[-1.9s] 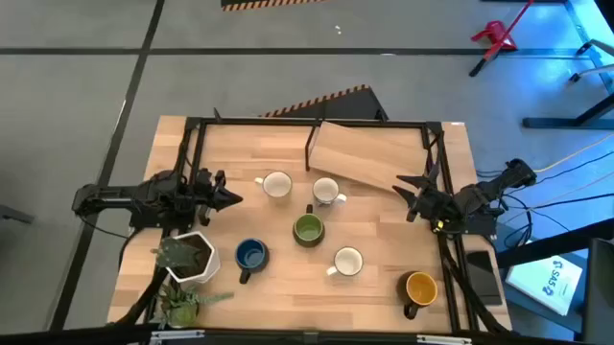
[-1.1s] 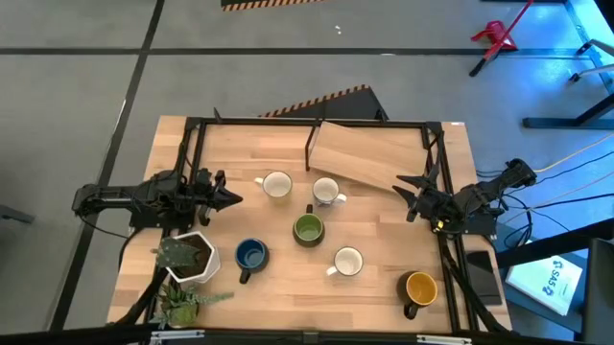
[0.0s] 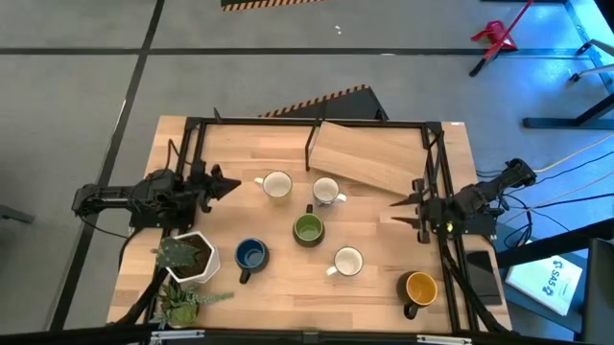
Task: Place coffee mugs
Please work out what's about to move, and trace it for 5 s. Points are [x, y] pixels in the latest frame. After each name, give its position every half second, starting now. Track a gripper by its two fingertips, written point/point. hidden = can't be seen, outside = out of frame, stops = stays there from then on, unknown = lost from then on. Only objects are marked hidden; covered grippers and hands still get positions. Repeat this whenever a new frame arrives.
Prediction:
black mug with yellow interior: [417, 291] [417, 291] [417, 291] [417, 291] [417, 291] [418, 291] [418, 291] [410, 271] [391, 223] [373, 173] [362, 145]
robot's left gripper: [241, 183]/[241, 183] [240, 179]/[240, 179] [205, 164]/[202, 169] [238, 163]/[237, 173] [248, 169]/[245, 179] stops
robot's right gripper: [391, 218]/[390, 208] [392, 206]/[392, 196] [404, 192]/[406, 175] [390, 207]/[391, 183] [429, 273]/[430, 251] [430, 286]/[434, 266] [424, 283]/[428, 266] [418, 272]/[418, 271] [400, 224]/[400, 224] [373, 141]/[373, 141] [365, 131]/[365, 131]

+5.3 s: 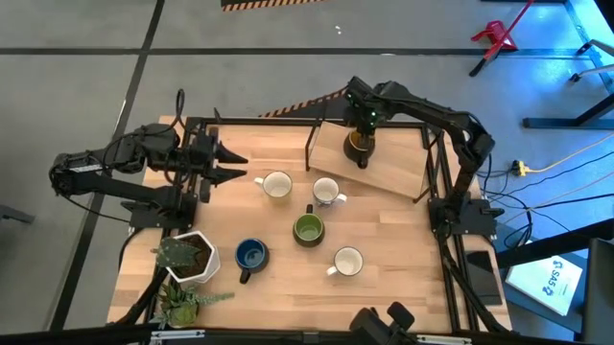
black mug with yellow interior: [359, 148] [356, 148] [352, 148] [349, 146] [344, 142] [337, 135] [337, 134] [337, 131] [337, 127] stops
robot's right gripper: [360, 131]/[361, 130] [354, 135]/[354, 129] [363, 126]/[363, 118] [369, 154]/[369, 153] [360, 144]/[360, 144] [354, 126]/[354, 126] [338, 149]/[338, 149] [340, 139]/[340, 139] [341, 132]/[341, 132] [331, 158]/[330, 154] [330, 203]/[326, 191]

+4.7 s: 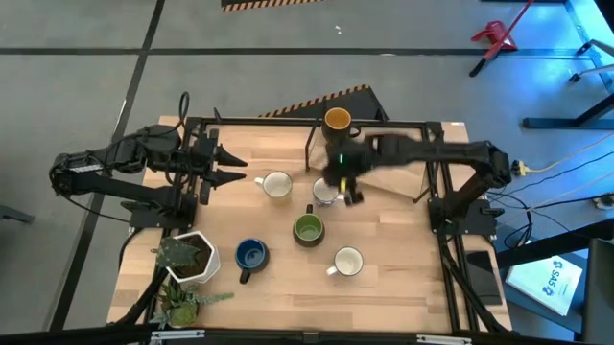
black mug with green interior: [308, 229] [308, 229] [308, 229] [308, 229] [311, 226] [308, 224] [334, 184] [358, 150] [366, 141] [368, 142] [371, 143]
robot's right gripper: [328, 190]/[325, 180] [328, 223]/[323, 212] [321, 236]/[318, 225] [319, 245]/[313, 234] [321, 236]/[319, 234] [318, 241]/[317, 240] [346, 203]/[346, 203] [369, 160]/[369, 160] [370, 156]/[370, 156] stops

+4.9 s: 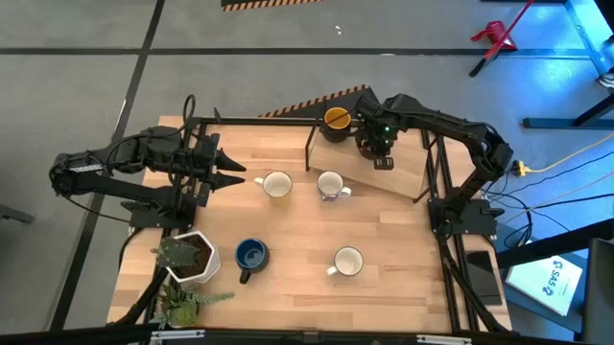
robot's left gripper: [246, 171]/[245, 180] [246, 171]/[245, 180] [246, 171]/[245, 180] [246, 171]/[245, 180] [246, 171]/[245, 180] [245, 171]/[244, 181] [245, 172]/[244, 181] [245, 172]/[244, 181] [245, 171]/[244, 180] [245, 169]/[245, 179] [252, 197]/[249, 207]
robot's right gripper: [374, 155]/[374, 155] [372, 155]/[372, 154] [371, 151]/[371, 144] [366, 147]/[365, 140] [365, 152]/[364, 144] [365, 151]/[364, 143] [369, 149]/[368, 141] [374, 149]/[374, 141] [375, 148]/[374, 141] [362, 153]/[362, 145] [350, 188]/[348, 179]

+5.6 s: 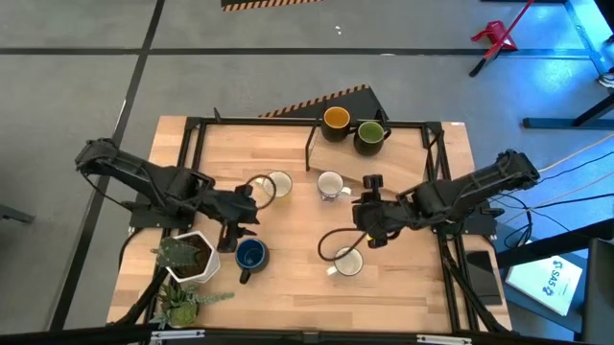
black mug with blue interior: [251, 258] [251, 258] [251, 258] [250, 257] [268, 244] [279, 240] [268, 238] stops
robot's left gripper: [259, 225]/[256, 235] [256, 231]/[254, 240] [255, 235]/[252, 244] [253, 238]/[253, 239] [269, 220]/[269, 221] [269, 225]/[270, 226] [260, 221]/[260, 222] [256, 215]/[257, 218] [258, 213]/[261, 219] [262, 215]/[265, 224] [258, 208]/[259, 220]
robot's right gripper: [354, 213]/[353, 204] [358, 225]/[357, 212] [357, 227]/[356, 214] [356, 227]/[355, 214] [339, 236]/[337, 223] [338, 237]/[336, 224] [338, 237]/[336, 224] [339, 240]/[337, 227] [320, 251]/[317, 239] [302, 251]/[295, 234] [303, 250]/[295, 235]

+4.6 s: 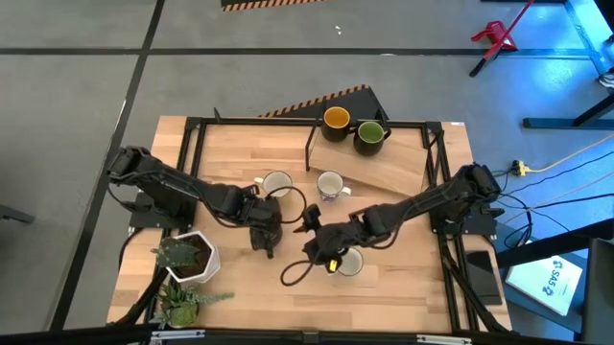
black mug with blue interior: [266, 234] [266, 234] [266, 234] [266, 234] [266, 234] [267, 232] [270, 229] [278, 219] [279, 227] [293, 206] [322, 169]
robot's left gripper: [265, 215]/[268, 225] [257, 208]/[258, 220] [247, 206]/[247, 220] [244, 231]/[241, 243] [244, 233]/[240, 245] [253, 226]/[248, 240] [246, 173]/[243, 187] [232, 137]/[230, 150] [215, 112]/[215, 125] [214, 109]/[220, 120] [232, 148]/[238, 158]
robot's right gripper: [302, 249]/[295, 232] [301, 247]/[293, 232] [284, 245]/[274, 233] [280, 244]/[268, 235] [282, 239]/[269, 230] [285, 241]/[272, 233] [285, 238]/[274, 229] [290, 232]/[290, 231] [293, 238]/[292, 238] [299, 225]/[298, 225] [323, 185]/[323, 184]

